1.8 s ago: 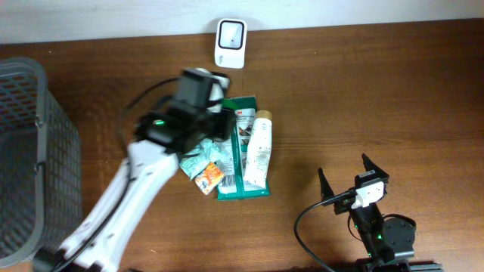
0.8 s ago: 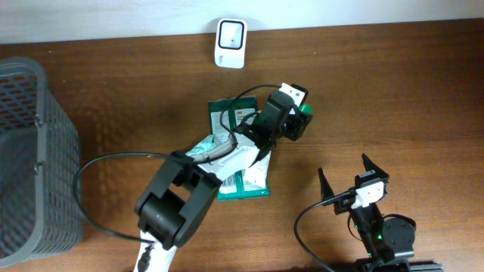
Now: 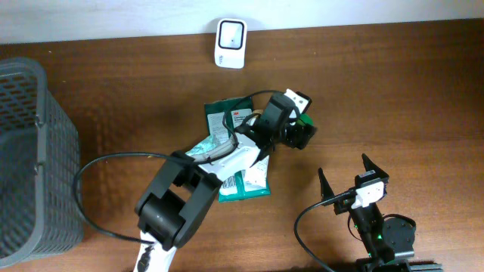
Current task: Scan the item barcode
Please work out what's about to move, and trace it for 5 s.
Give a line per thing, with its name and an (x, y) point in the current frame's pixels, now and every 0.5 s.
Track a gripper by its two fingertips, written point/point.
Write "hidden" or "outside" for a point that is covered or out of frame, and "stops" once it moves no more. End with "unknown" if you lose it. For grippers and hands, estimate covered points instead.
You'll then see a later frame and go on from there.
small jar with green lid: (296, 125) (293, 126) (297, 131) (295, 134) (297, 130) (305, 109) (301, 108) (298, 110) (304, 109) (310, 112) (310, 111)
robot's left gripper: (288, 115)/(313, 129) (276, 61)/(301, 83) (282, 90)/(298, 116) (300, 104)/(314, 132) (302, 114)/(310, 131) (315, 90)/(327, 103) (298, 86)/(311, 97) (297, 93)/(309, 104) (296, 93)/(310, 104) (300, 86)/(314, 101) (292, 96)/(305, 113)

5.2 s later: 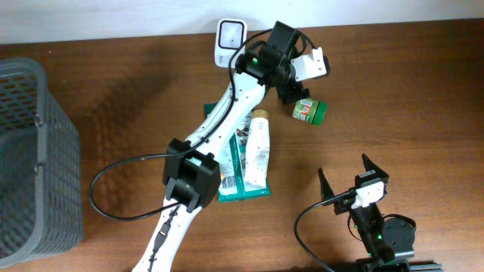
small jar with green lid: (309, 111) (308, 114) (307, 116) (305, 119) (301, 122) (298, 126) (296, 128) (295, 130) (296, 129) (295, 127) (299, 131)
robot's left gripper: (300, 65)/(308, 94) (306, 77)/(304, 108) (321, 98)/(316, 128) (317, 102)/(317, 121) (312, 68)/(324, 81) (292, 112)/(307, 122) (289, 117)/(311, 129) (289, 113)/(309, 131) (293, 108)/(311, 125) (296, 116)/(307, 126) (305, 95)/(312, 102)

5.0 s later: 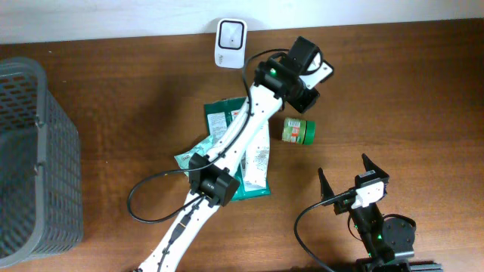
small jar with green lid: (299, 131) (298, 131) (298, 131) (300, 127) (303, 125) (304, 124) (304, 121) (304, 119) (306, 119) stops
robot's left gripper: (305, 95)/(312, 102) (275, 92)/(298, 102) (287, 115)/(321, 127) (281, 115)/(311, 126) (284, 115)/(312, 126) (295, 112)/(318, 118) (293, 113)/(314, 118) (300, 101)/(315, 105) (297, 102)/(318, 114) (294, 104)/(316, 115) (305, 83)/(326, 96)

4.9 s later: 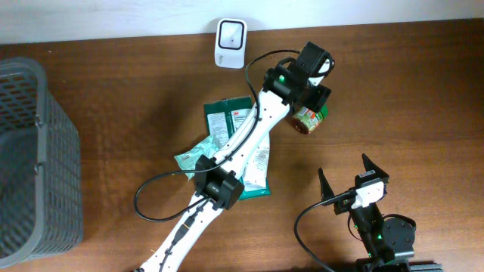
small jar with green lid: (310, 118) (309, 118) (309, 118) (306, 121) (305, 127) (307, 132) (306, 131) (303, 130) (297, 131) (292, 131) (289, 131)
robot's left gripper: (302, 87)/(324, 99) (304, 96)/(322, 111) (310, 103)/(323, 118) (298, 112)/(311, 124) (287, 116)/(301, 130) (300, 112)/(310, 138) (315, 114)/(323, 141) (313, 121)/(319, 140) (305, 113)/(314, 130) (292, 107)/(304, 122) (280, 104)/(293, 118)

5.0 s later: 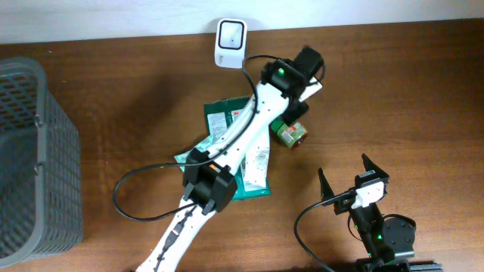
small jar with green lid: (289, 131) (288, 130) (288, 130) (289, 129) (290, 128) (287, 126) (292, 100) hidden (297, 74) (296, 76) hidden
robot's left gripper: (280, 104)/(293, 118) (269, 86)/(293, 89) (257, 105)/(291, 99) (266, 112)/(295, 99) (273, 129)/(297, 117) (271, 123)/(288, 116) (275, 81)/(294, 81) (290, 62)/(309, 63) (284, 62)/(311, 67) (280, 68)/(310, 79) (295, 48)/(323, 68)

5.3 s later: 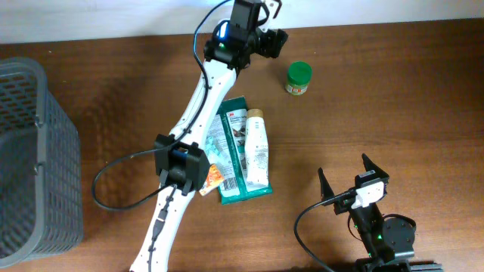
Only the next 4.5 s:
small jar with green lid: (298, 78) (298, 78) (299, 83) (298, 98) (296, 107) stops
robot's left gripper: (259, 26)/(285, 37) (281, 47)/(301, 58) (284, 58)/(304, 70) (281, 81)/(301, 92) (272, 91)/(295, 104) (233, 67)/(261, 77) (166, 79)/(204, 83) (170, 126)/(199, 120) (103, 112)/(136, 106) (81, 112)/(123, 109)

